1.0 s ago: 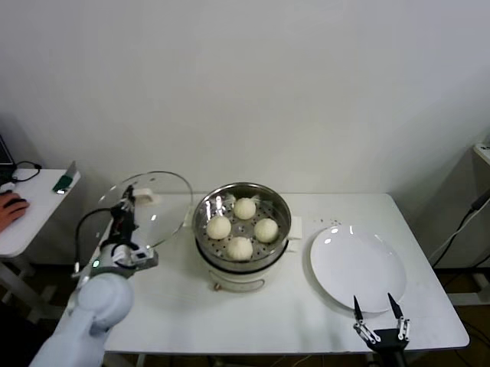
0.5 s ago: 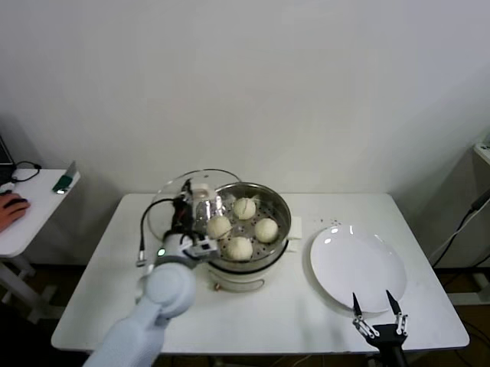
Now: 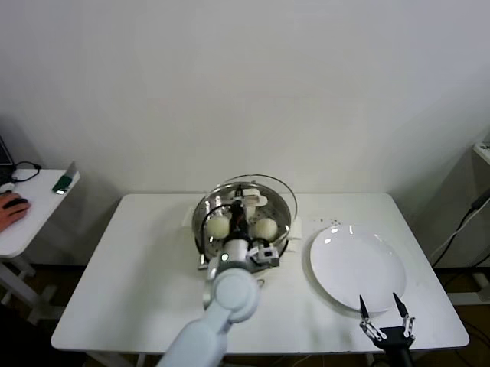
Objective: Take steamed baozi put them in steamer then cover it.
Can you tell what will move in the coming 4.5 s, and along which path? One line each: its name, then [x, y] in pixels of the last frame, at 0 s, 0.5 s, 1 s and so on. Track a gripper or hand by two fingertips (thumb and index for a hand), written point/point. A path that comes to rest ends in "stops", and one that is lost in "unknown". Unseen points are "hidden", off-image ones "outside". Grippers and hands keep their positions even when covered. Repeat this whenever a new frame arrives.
glass lid with white handle: [250, 212] [247, 216] [245, 219] stops
human hand: [9, 193]/[21, 196] outside outside outside [2, 193]/[11, 191] [6, 198]/[22, 194] [7, 198]/[23, 194] [7, 198]/[23, 194] [7, 198]/[23, 194] outside
robot's left gripper: [238, 183]/[238, 185] [248, 193]/[248, 195] [241, 193]/[241, 196] [240, 194]/[240, 196] [240, 191]/[242, 204] [234, 189]/[245, 212] [168, 185]/[200, 201] [120, 226]/[155, 230] [126, 256]/[159, 256] [131, 262]/[163, 262]

